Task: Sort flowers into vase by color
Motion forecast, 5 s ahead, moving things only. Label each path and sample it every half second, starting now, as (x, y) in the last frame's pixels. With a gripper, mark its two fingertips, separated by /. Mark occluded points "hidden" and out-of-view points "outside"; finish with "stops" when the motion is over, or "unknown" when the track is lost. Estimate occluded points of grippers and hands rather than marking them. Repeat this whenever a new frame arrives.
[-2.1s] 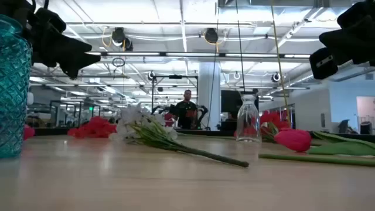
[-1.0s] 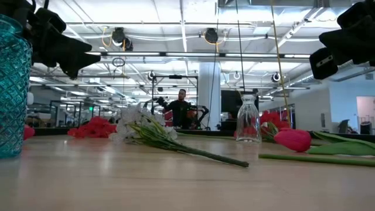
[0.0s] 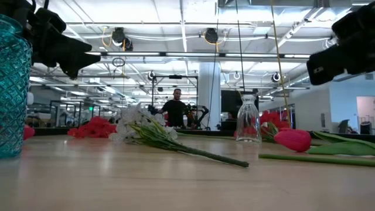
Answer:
white flower bunch: (156, 134) (156, 134) (156, 134) (156, 134) (155, 135) (155, 135) (155, 134) (161, 52) (178, 18) hidden hidden
robot's right gripper: (309, 61)/(309, 61) (280, 64)/(280, 64) (233, 54)/(233, 54) (167, 55)/(167, 55) (150, 96)/(158, 99) (153, 139)/(173, 139) (165, 144)/(167, 144) (169, 55)/(169, 56) (176, 17)/(176, 17) outside outside

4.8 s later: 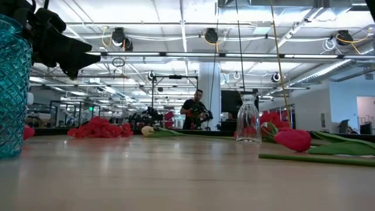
white flower bunch: hidden hidden (11, 7) (19, 9) (18, 9) (20, 10) (25, 12) stops
blue textured glass vase: (13, 87) (13, 87) (13, 87) (22, 88) stops
robot's left gripper: (100, 59)/(91, 49) (100, 59)/(91, 49) (100, 59)/(91, 49) (100, 59)/(91, 49) (100, 59)/(91, 49) (100, 59)/(91, 49) (100, 59)/(91, 49) (100, 59)/(91, 49) (100, 60)/(92, 45) (100, 60)/(92, 44) (101, 50)/(94, 32)
robot's right gripper: outside outside outside outside outside outside/(91, 6) outside/(177, 3) (220, 22)/(231, 31) (268, 60)/(287, 66) (299, 57)/(316, 63) (319, 83)/(331, 89)

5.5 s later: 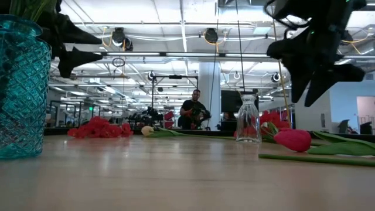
small clear glass vase: (248, 120) (245, 120) (242, 121) (244, 121) (251, 121) (258, 121) (261, 121) stops
red flower bunch: (271, 127) (269, 128) (267, 128) (261, 106) (252, 70) (243, 33) (243, 23) (249, 29) (255, 38) (254, 49) (250, 57)
robot's left gripper: (103, 57)/(102, 43) (100, 59)/(100, 48) (101, 43)/(99, 32) (101, 43)/(99, 33) stops
robot's right gripper: (294, 104)/(305, 107) (272, 122)/(283, 125) (265, 143)/(275, 144) (274, 136)/(275, 137) (279, 101)/(279, 101) (253, 44)/(253, 44) (246, 29)/(246, 29) (251, 38)/(251, 38) (257, 51)/(257, 51) (255, 60)/(255, 61) (252, 65)/(253, 70)

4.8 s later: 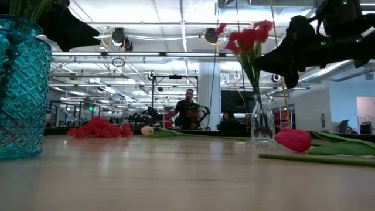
red flower bunch: (98, 129) (98, 129) (98, 129) (98, 129) (98, 129) (98, 129) (98, 129) (98, 129) (102, 129) (94, 103) (103, 57)
robot's left gripper: (101, 43)/(100, 35) (101, 43)/(100, 36) (100, 47)/(101, 35) (108, 43)/(113, 34) (99, 53)/(104, 53) (104, 83)/(97, 85) (104, 115)/(97, 117) (101, 123)/(92, 125) (96, 135)/(90, 135) (84, 112)/(83, 112) (94, 74)/(94, 74)
robot's right gripper: (253, 64)/(253, 68) (263, 53)/(264, 58) (301, 43)/(304, 48) (332, 61)/(333, 62) (336, 70)/(336, 71) (316, 66)/(317, 67) (306, 64)/(307, 65) (304, 64)/(305, 64) (300, 61)/(301, 62) stops

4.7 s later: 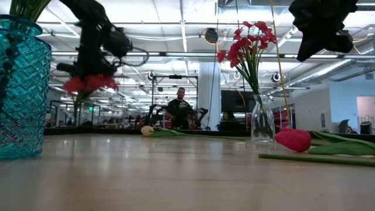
red flower bunch: (88, 87) (114, 38) (139, 9) (176, 4) (195, 2) (192, 2) (193, 2) (203, 2) (214, 2) (273, 2) (290, 1)
robot's left gripper: (79, 96)/(79, 96) (109, 54)/(109, 54) (141, 19)/(141, 18) outside outside outside outside outside outside outside outside
robot's right gripper: (298, 61)/(299, 62) (300, 58)/(301, 59) (277, 4)/(277, 4) outside outside outside outside outside outside outside outside

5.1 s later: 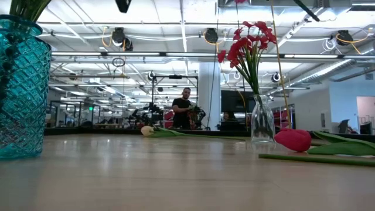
red flower bunch: (291, 1) (288, 4) (282, 9) (275, 17) (270, 29) (268, 40) (269, 50) (270, 53) (271, 53) (272, 55) (274, 57)
robot's left gripper: outside outside outside outside outside outside (147, 2)/outside (100, 66)/(106, 60) (64, 80)/(74, 76) (66, 81)/(75, 77) (68, 80)/(77, 77)
robot's right gripper: outside (261, 6)/(261, 6) (268, 31)/(268, 31) (259, 47)/(259, 47) (252, 65)/(252, 66) (258, 71)/(259, 74) (291, 69)/(294, 76) (330, 82)/(339, 88) (322, 79)/(330, 86) (329, 77)/(337, 85) (356, 77)/(364, 82)

